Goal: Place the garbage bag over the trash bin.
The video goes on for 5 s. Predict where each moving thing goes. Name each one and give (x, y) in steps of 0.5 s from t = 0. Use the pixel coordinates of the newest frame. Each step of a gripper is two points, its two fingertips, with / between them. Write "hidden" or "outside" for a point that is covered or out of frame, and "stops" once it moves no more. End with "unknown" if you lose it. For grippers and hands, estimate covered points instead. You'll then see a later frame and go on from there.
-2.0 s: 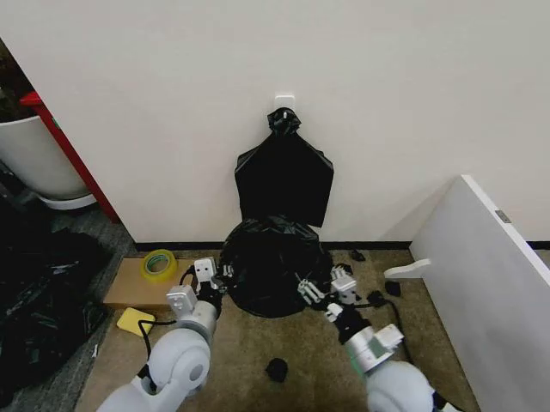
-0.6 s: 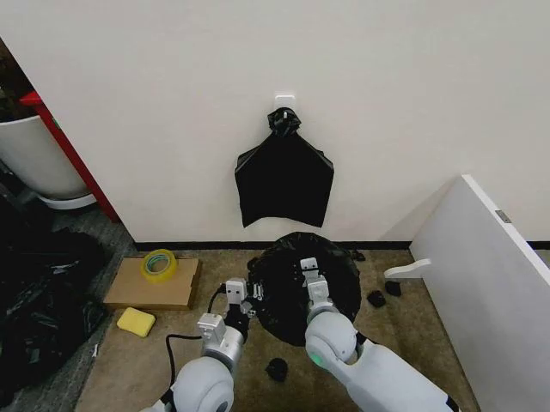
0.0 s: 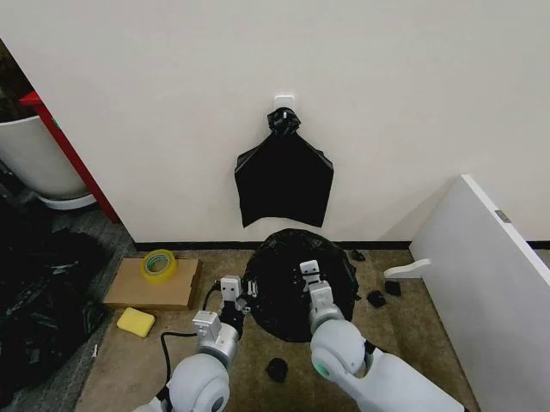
black garbage bag: (301, 285) (300, 288) (299, 287) (298, 284) (299, 284) (298, 283) (301, 284) (299, 281) (292, 275) (283, 268) (274, 266)
white round trash bin: (301, 287) (300, 290) (299, 288) (298, 286) (299, 286) (298, 284) (301, 286) (299, 282) (292, 277) (283, 270) (274, 269)
robot's left gripper: (255, 268)/(255, 268) (255, 269)/(255, 269) (253, 268)/(253, 268) (253, 263)/(253, 263) (255, 263)/(255, 263) (254, 262)/(254, 262) (255, 261)/(255, 261) (249, 256)/(250, 256) (248, 256)/(248, 256) (241, 251)/(241, 251) (233, 265)/(233, 265)
robot's right gripper: (301, 260)/(301, 260) (296, 261)/(295, 261) (298, 260)/(298, 260) (300, 286)/(300, 286) (307, 276)/(307, 276) (303, 288)/(303, 288) (305, 276)/(305, 276) (295, 277)/(295, 277) (303, 280)/(303, 280) (285, 259)/(280, 261) (276, 238)/(250, 259)

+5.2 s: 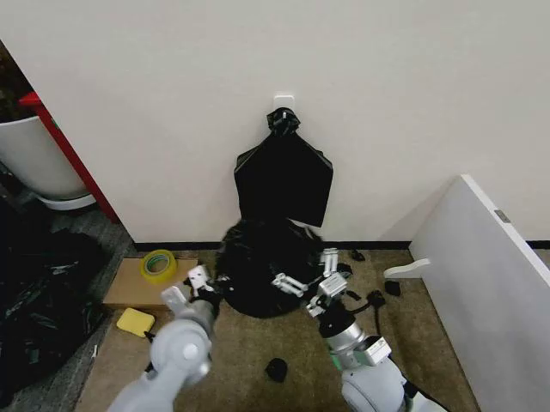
black garbage bag: (270, 267) (250, 259) (233, 251) (233, 248) (240, 258) (248, 288) (254, 314) (251, 319) (250, 318) (254, 295) (267, 290)
white round trash bin: (270, 270) (254, 263) (241, 257) (242, 254) (244, 261) (252, 284) (258, 304) (257, 309) (255, 309) (257, 291) (267, 291)
robot's left gripper: (223, 272)/(223, 271) (197, 278)/(197, 277) (203, 277)/(203, 277) (204, 274)/(204, 274) (208, 274)/(208, 274) (201, 252)/(201, 252) (225, 267)/(225, 267) (228, 270)/(228, 270) (226, 268)/(226, 268) (216, 252)/(216, 252) (225, 286)/(225, 286)
robot's right gripper: (312, 228)/(275, 246) (329, 244)/(292, 256) (310, 254)/(276, 270) (313, 258)/(281, 273) (328, 250)/(292, 269) (353, 209)/(316, 226) (324, 227)/(295, 255) (304, 246)/(278, 277) (317, 236)/(289, 263) (329, 214)/(298, 238) (322, 212)/(288, 238)

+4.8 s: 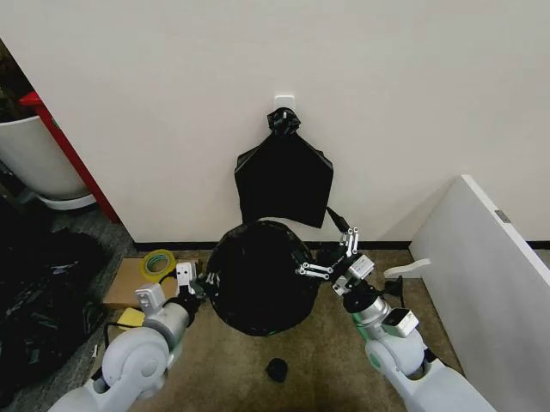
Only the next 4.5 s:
black garbage bag: (262, 278) (274, 307) stops
white round trash bin: (262, 279) (274, 309) stops
robot's left gripper: (222, 265)/(222, 265) (234, 301)/(234, 301) (223, 297)/(237, 293) (192, 246)/(226, 244) (122, 225)/(165, 220) (126, 229)/(165, 223) (143, 232)/(181, 225) (158, 247)/(194, 242) (162, 245)/(199, 241) (154, 241)/(191, 237)
robot's right gripper: (325, 210)/(291, 236) (321, 214)/(287, 241) (319, 217)/(286, 243) (346, 212)/(309, 226) (401, 217)/(363, 223) (407, 223)/(369, 226) (408, 225)/(369, 229) (405, 224)/(366, 229) (405, 224)/(366, 228) (410, 223)/(371, 227)

